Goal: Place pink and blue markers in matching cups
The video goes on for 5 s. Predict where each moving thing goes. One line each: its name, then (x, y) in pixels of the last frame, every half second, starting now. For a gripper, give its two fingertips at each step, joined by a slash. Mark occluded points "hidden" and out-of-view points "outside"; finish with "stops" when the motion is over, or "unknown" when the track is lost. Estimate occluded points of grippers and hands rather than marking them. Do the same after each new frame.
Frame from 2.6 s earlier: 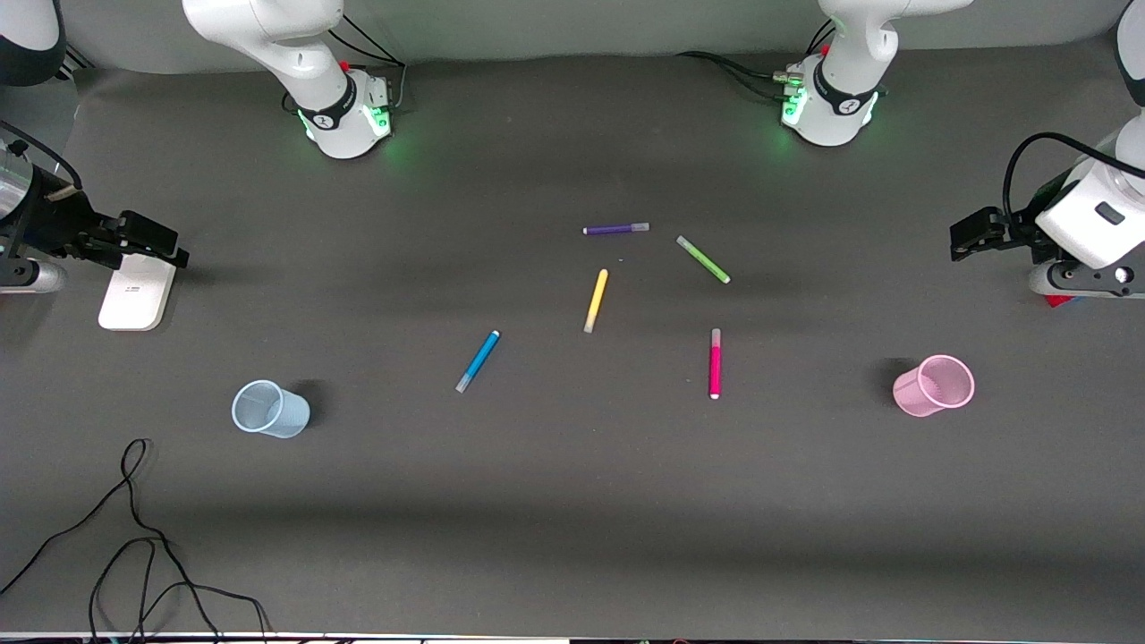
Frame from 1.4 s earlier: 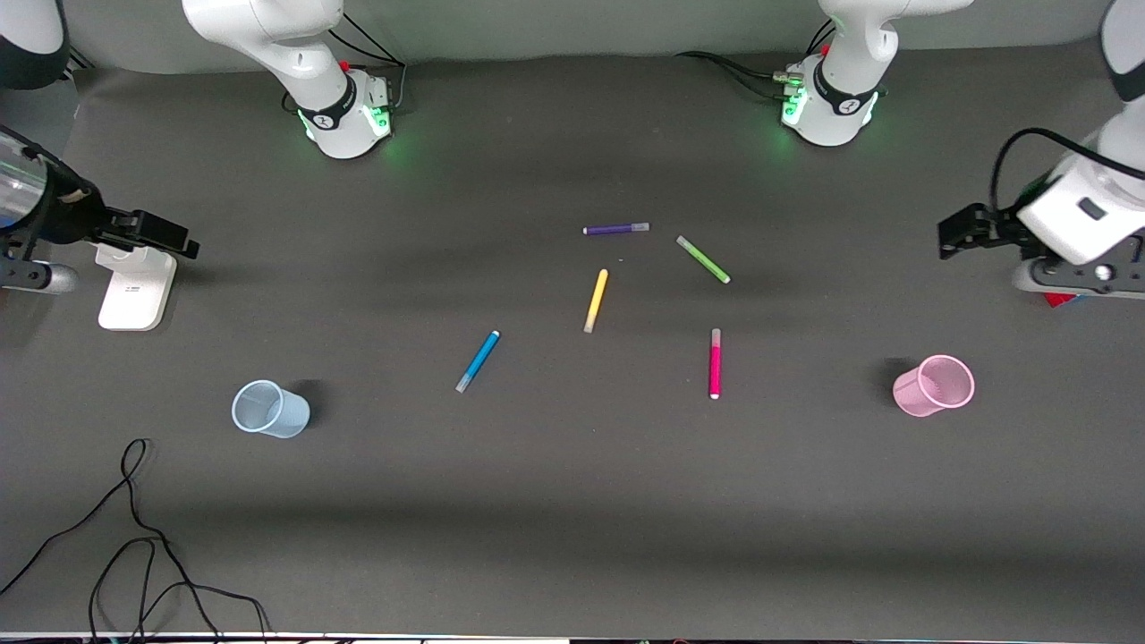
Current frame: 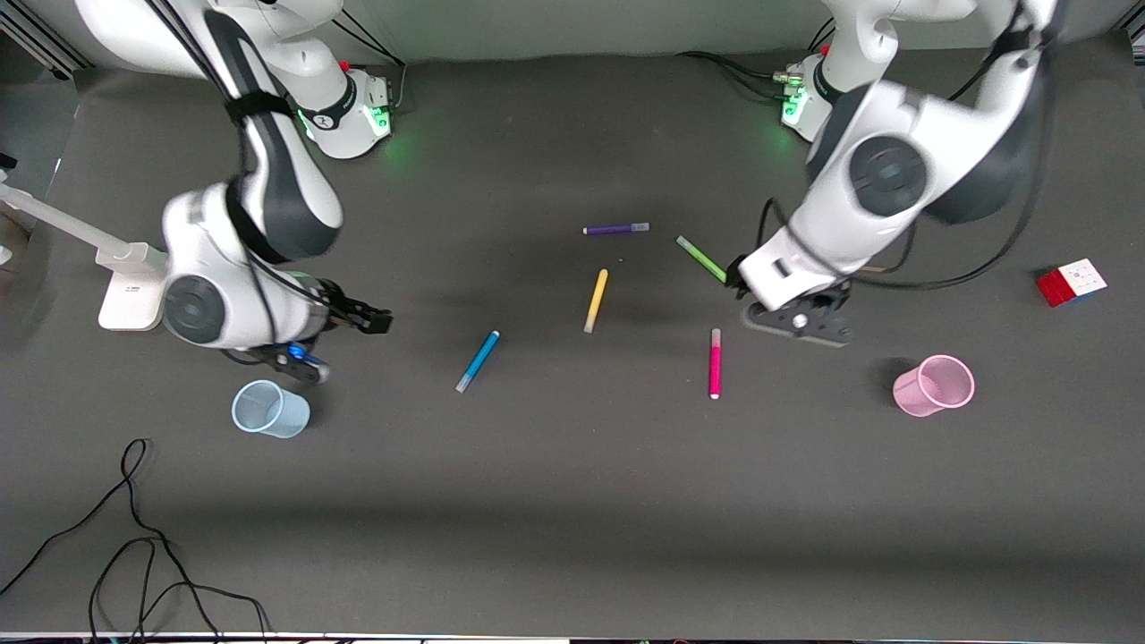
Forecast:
blue marker: (478, 361) (478, 361) (478, 361) (478, 362) (478, 365) (445, 376) (340, 361) (261, 336) (252, 340) (243, 343) (235, 347)
pink marker: (716, 363) (716, 363) (716, 363) (715, 363) (711, 363) (756, 364) (861, 349) (933, 334) (944, 333) (955, 332) (954, 334)
robot's left gripper: (741, 294)/(801, 307) (701, 330)/(751, 339) (689, 341)/(736, 348) (691, 344)/(730, 350) (707, 348)/(715, 350) (744, 351)/(754, 352) (845, 316)/(857, 316) (962, 307)/(974, 308) (984, 307)/(995, 307) (977, 306)/(988, 306) (952, 317)/(962, 317)
robot's right gripper: (338, 292)/(384, 315) (409, 311)/(448, 338) (467, 318)/(500, 346) (479, 331)/(505, 356) (489, 339)/(501, 351) (473, 360)/(479, 367) (358, 345)/(362, 356) (262, 284)/(267, 292) (273, 306)/(278, 312) (255, 316)/(259, 323) (240, 321)/(244, 328)

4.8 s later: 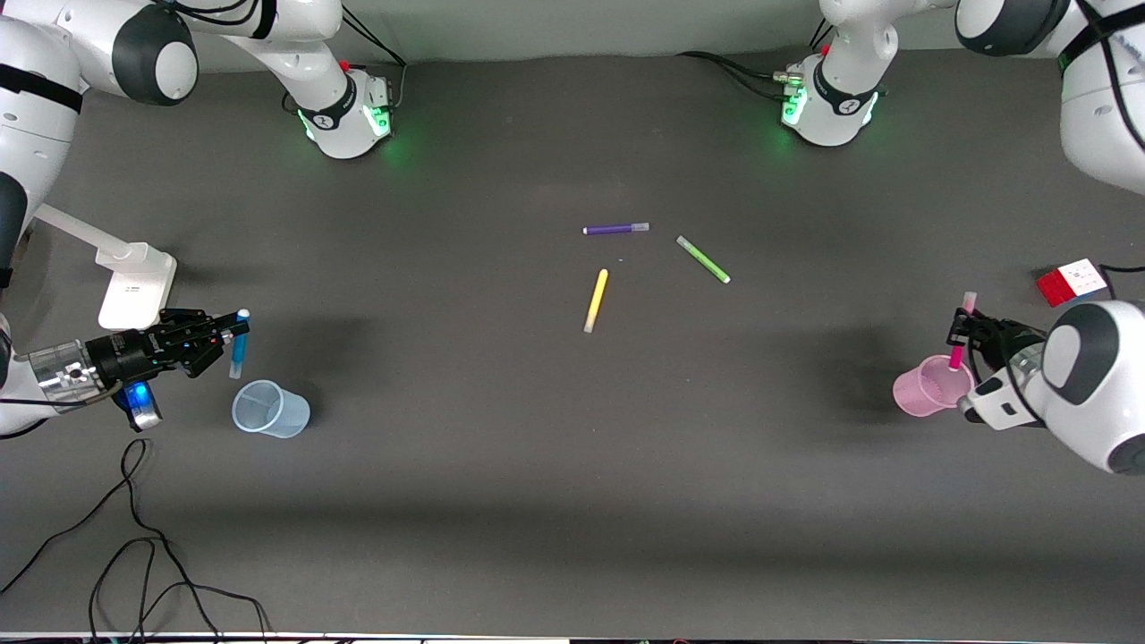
blue marker: (238, 345) (238, 353) (246, 373) (256, 387) (266, 396) (273, 403) stops
pink marker: (961, 331) (950, 345) (942, 367) (937, 377) stops
robot's left gripper: (960, 313)/(970, 313) (949, 326)/(959, 326) (944, 340)/(957, 341) (937, 351)/(991, 355) (965, 350)/(1028, 349) (978, 319)/(1048, 319) (980, 283)/(1053, 287) (959, 262)/(1033, 269) stops
robot's right gripper: (244, 317)/(248, 324) (244, 328)/(247, 335) (254, 351)/(257, 358) (267, 364)/(269, 371) (272, 372)/(274, 380) (274, 371)/(277, 382) (267, 371)/(271, 389) (206, 352)/(223, 383) (109, 319)/(153, 339) (94, 267)/(153, 279) (109, 248)/(168, 251)

